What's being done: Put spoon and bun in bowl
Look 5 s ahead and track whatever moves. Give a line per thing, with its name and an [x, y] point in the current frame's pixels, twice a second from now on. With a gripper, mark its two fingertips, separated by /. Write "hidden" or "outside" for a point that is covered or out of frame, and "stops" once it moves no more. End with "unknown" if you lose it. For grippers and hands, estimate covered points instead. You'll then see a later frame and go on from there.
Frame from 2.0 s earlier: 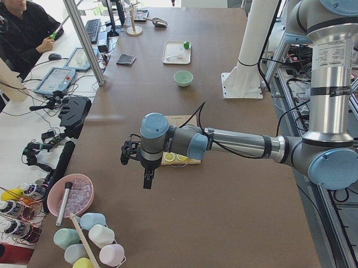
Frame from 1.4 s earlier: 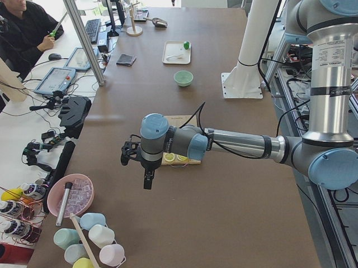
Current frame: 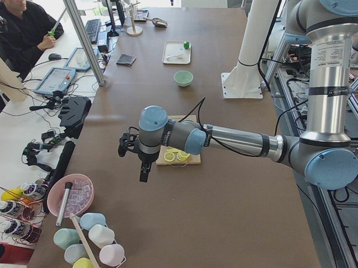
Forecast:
left gripper: [143, 182]/[144, 179] [139, 164]/[140, 161] [134, 145]/[136, 143] [135, 138]/[136, 135] [137, 135]/[139, 132] [138, 133]/[140, 131] [138, 133]/[140, 131] [138, 133]/[140, 131] [142, 135]/[143, 131] [148, 137]/[149, 132] [154, 139]/[155, 133]
right gripper: [173, 6]/[173, 5] [170, 15]/[170, 14] [167, 25]/[167, 23] [169, 36]/[169, 35] [172, 49]/[172, 47] [173, 56]/[173, 54] stops

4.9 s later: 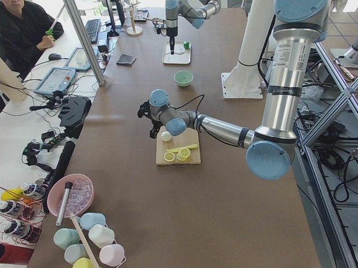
white spoon: [175, 56] [175, 56] [175, 57] [175, 59] [176, 64] [177, 73] [177, 79] stops
white bun: [166, 136] [166, 136] [166, 135] [164, 129] [162, 124] [158, 121] [157, 114] [163, 97] [168, 81] [175, 73] [182, 77]
left gripper: [152, 138]/[154, 133] [157, 140]/[159, 135] [161, 139]/[163, 134] [160, 132]/[162, 127] [157, 127]/[160, 123] [153, 124]/[156, 120] [152, 116]/[156, 112] [158, 99]/[162, 96] [164, 82]/[168, 79] [170, 73]/[174, 71] [177, 77]/[181, 75]
right gripper: [172, 55]/[172, 52] [173, 56]/[173, 54] [174, 58]/[174, 56] [175, 60]/[175, 59] [176, 65]/[176, 64] [177, 72]/[177, 70] [176, 73]/[176, 72] [173, 60]/[173, 58] [169, 47]/[169, 45] [167, 39]/[167, 38] [167, 40]/[167, 39]

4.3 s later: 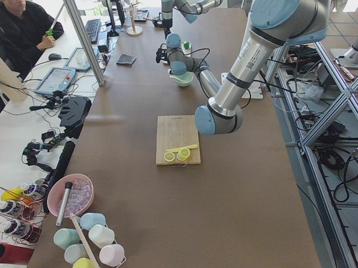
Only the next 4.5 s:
white bun: [172, 71] [179, 76] [186, 80] stops
left gripper: [168, 72]/[171, 70] [174, 75]/[178, 73] [180, 79]/[185, 76] [169, 86]/[173, 85] [158, 94]/[160, 93] [144, 126]/[145, 124] [140, 150]/[141, 148] [143, 167]/[144, 165] [146, 185]/[147, 182] [147, 190]/[148, 187]
right gripper: [167, 39]/[167, 37] [167, 40]/[167, 38] [167, 41]/[167, 39] [166, 35]/[166, 33] [166, 30]/[166, 28] [168, 19]/[168, 18] [171, 13]/[171, 12] [173, 10]/[173, 9] [176, 7]/[176, 6] [177, 6]/[177, 5]

